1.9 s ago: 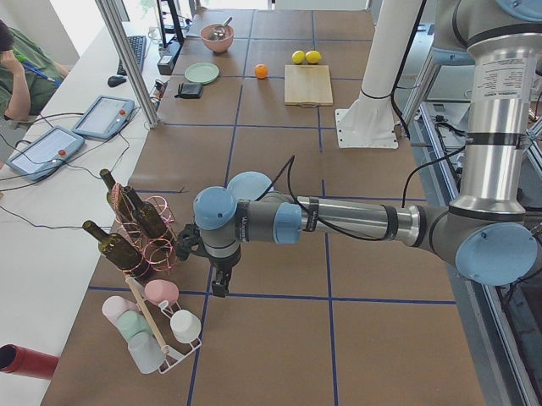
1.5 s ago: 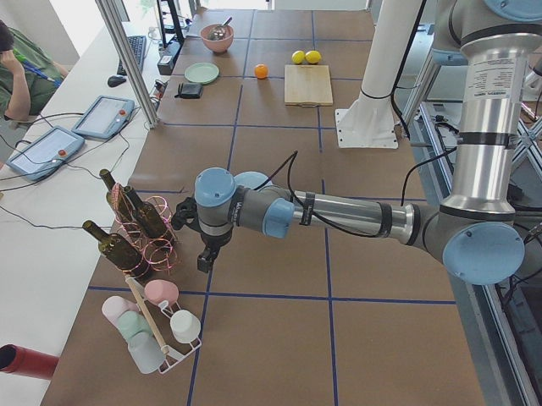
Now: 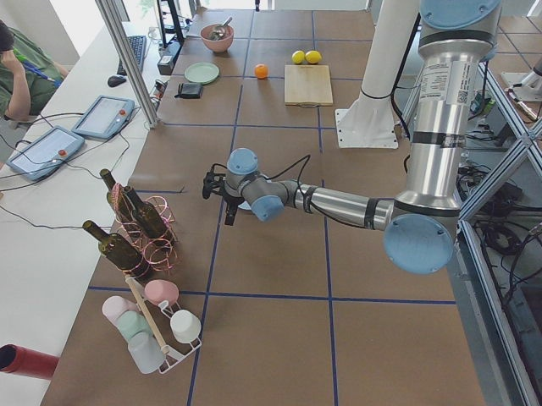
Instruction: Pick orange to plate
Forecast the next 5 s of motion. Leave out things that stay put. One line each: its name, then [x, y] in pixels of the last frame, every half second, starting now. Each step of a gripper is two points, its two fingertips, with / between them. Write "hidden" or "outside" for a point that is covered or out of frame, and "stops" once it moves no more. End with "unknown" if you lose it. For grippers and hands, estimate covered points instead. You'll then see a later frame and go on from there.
light blue plate: [250, 190] [250, 190] [250, 190] [250, 190] [250, 190] [250, 188] [251, 186] [249, 168] [247, 140] [248, 121] [256, 121]
robot's left gripper: [227, 222]/[232, 200] [239, 218]/[241, 198] [245, 216]/[247, 198] [247, 215]/[248, 202] [249, 213]/[250, 203] [249, 208]/[250, 205] [249, 200]/[249, 199] [232, 171]/[232, 171] [238, 145]/[238, 145] [255, 130]/[255, 129] [265, 130]/[265, 129]
robot's right gripper: [259, 11]/[258, 5] [256, 14]/[256, 8] [255, 16]/[255, 10] [255, 16]/[255, 10] [255, 16]/[255, 11] [255, 18]/[255, 12] [252, 20]/[253, 14] [248, 30]/[249, 23] [249, 48]/[251, 40] [254, 62]/[255, 54] [257, 67]/[258, 59]

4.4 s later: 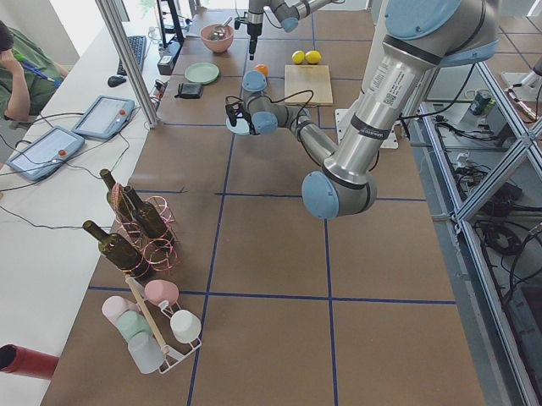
light blue plate: [246, 121] [254, 121] [260, 121] [260, 121] [261, 121] [261, 121] [261, 121] [261, 121] [261, 121] [261, 121] hidden
robot's left gripper: [251, 133]/[251, 133] [263, 128]/[263, 128] [267, 132]/[267, 132] [267, 133]/[262, 120] [266, 134]/[260, 118] [267, 135]/[261, 118] [267, 135]/[261, 119] [267, 136]/[261, 120] [267, 136]/[261, 120] [265, 137]/[260, 120] [253, 143]/[254, 125]
robot's right gripper: [252, 59]/[254, 51] [256, 67]/[257, 59] [258, 69]/[259, 60] [261, 74]/[261, 65] [261, 75]/[262, 66] [261, 75]/[262, 66] [260, 73]/[261, 64] [260, 73]/[261, 64] [261, 75]/[262, 66] [260, 74]/[261, 67] [256, 72]/[256, 65]

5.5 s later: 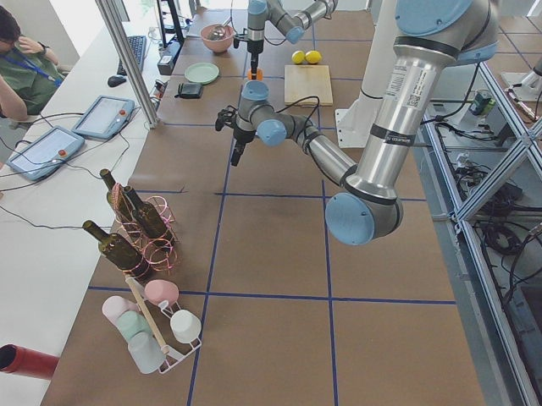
orange: [255, 74] [259, 90] [260, 102] [261, 114] stops
robot's left gripper: [232, 166]/[239, 151] [225, 200]/[237, 186] [211, 226]/[226, 209] [210, 245]/[226, 227] [213, 261]/[229, 241] [222, 284]/[237, 259] [241, 289]/[250, 260] [243, 286]/[251, 256] stops
robot's right gripper: [255, 81]/[256, 75] [260, 100]/[260, 92] [262, 116]/[262, 107] [262, 119]/[261, 108] [254, 107]/[254, 96] [252, 72]/[251, 61] [251, 45]/[248, 36] [256, 23]/[253, 15] [266, 5]/outside [272, 3]/outside [271, 5]/outside

